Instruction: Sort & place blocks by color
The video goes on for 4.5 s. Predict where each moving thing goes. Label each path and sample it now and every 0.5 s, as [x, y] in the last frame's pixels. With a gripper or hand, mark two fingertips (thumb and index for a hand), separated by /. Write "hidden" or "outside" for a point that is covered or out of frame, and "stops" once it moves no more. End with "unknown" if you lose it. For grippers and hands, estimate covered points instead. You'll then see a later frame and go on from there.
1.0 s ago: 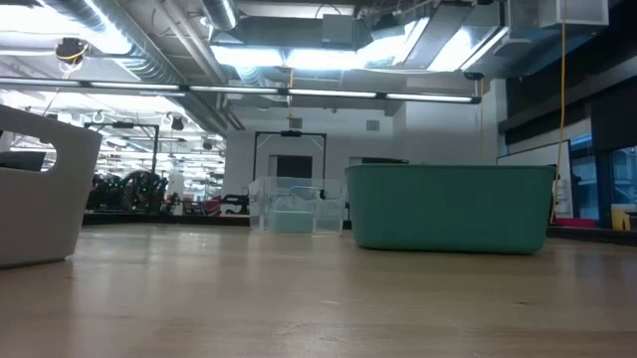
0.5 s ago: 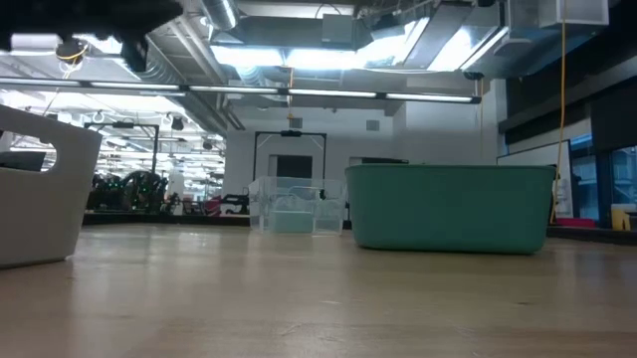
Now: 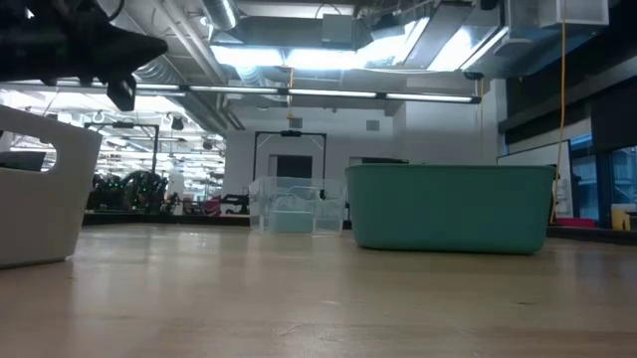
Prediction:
small potted green plant: hidden hidden hidden hidden hidden [126, 164] [177, 166] [196, 167] [169, 163] [133, 158]
hand on the left: outside outside outside outside [58, 153]/[65, 164] [117, 162]/[125, 172] [174, 164]/[181, 174] [187, 164]/[195, 175] [155, 165]/[163, 176] [115, 167]/[122, 177]
robot's right gripper: outside outside [559, 10]/[559, 10] [538, 63]/[538, 63] [538, 66]/[534, 69] stops

